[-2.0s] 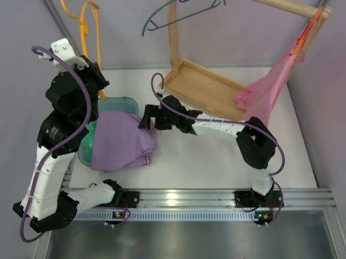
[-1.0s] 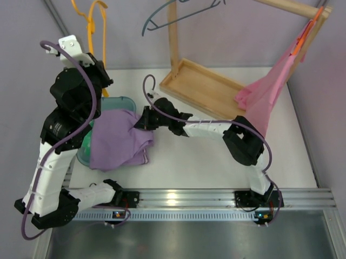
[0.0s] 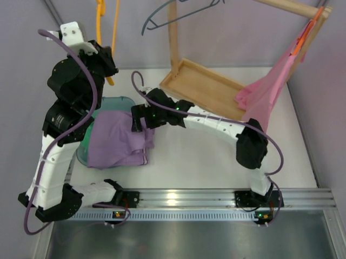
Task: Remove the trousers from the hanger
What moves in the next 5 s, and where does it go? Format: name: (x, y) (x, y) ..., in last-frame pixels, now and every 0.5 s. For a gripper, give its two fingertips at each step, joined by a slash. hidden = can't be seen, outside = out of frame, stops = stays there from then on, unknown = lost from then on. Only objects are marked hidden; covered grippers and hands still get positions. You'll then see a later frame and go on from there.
yellow plastic hanger: (106, 26) (154, 16) (172, 32) (188, 32) (202, 17) (204, 16) (207, 16) (207, 16) (207, 23) stops
robot's left gripper: (106, 48)/(109, 48) (145, 33)/(148, 33) (150, 55)/(152, 56) (175, 54)/(177, 55) (187, 30)/(189, 31) (193, 26)/(195, 27) (195, 31)/(197, 31) (178, 28)/(198, 35) (84, 77)/(105, 67) (87, 138)/(99, 123) (90, 144)/(102, 129)
robot's right gripper: (133, 129)/(149, 124) (187, 71)/(206, 70) (232, 51)/(256, 55) (231, 48)/(254, 49) (226, 53)/(249, 52) (217, 56)/(238, 55) (213, 58)/(233, 57) (207, 62)/(225, 60) (170, 101)/(185, 92) (148, 120)/(162, 112) (145, 119)/(159, 111)

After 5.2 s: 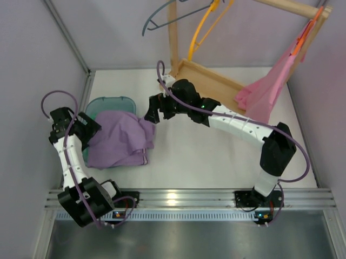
purple trousers: (120, 140) (121, 140) (120, 137) (114, 131) (111, 128) (109, 122) (107, 116) (108, 120) (108, 124) (108, 127) (107, 128)
robot's left gripper: (88, 145)/(100, 130) (93, 144)/(101, 134) (98, 137)/(98, 136) (92, 127)/(92, 127) (90, 122)/(91, 122) (88, 114)/(88, 114) (78, 116)/(78, 115) (78, 124)/(79, 123) (69, 96)/(75, 90) (112, 133)/(112, 133) (110, 129)/(112, 127)
robot's right gripper: (145, 118)/(159, 111) (141, 116)/(155, 109) (152, 117)/(167, 116) (139, 126)/(151, 128) (130, 127)/(139, 131) (131, 121)/(131, 121) (121, 112)/(121, 112) (119, 119)/(130, 117) (130, 88)/(145, 85) (154, 94)/(170, 91) (155, 93)/(171, 90)

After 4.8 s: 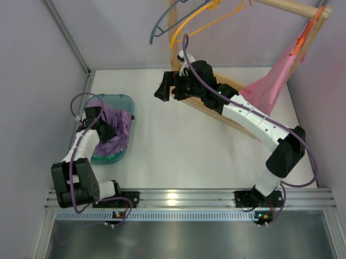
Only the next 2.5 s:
robot's left gripper: (114, 135)/(114, 135) (89, 90)/(105, 79) (91, 82)/(112, 81) (102, 129)/(121, 125) (101, 141)/(117, 135) (102, 141)/(118, 134)
robot's right gripper: (155, 94)/(171, 92) (155, 82)/(172, 77) (196, 81)/(215, 72) (219, 121)/(238, 116) (236, 137)/(251, 135) (233, 137)/(249, 135)

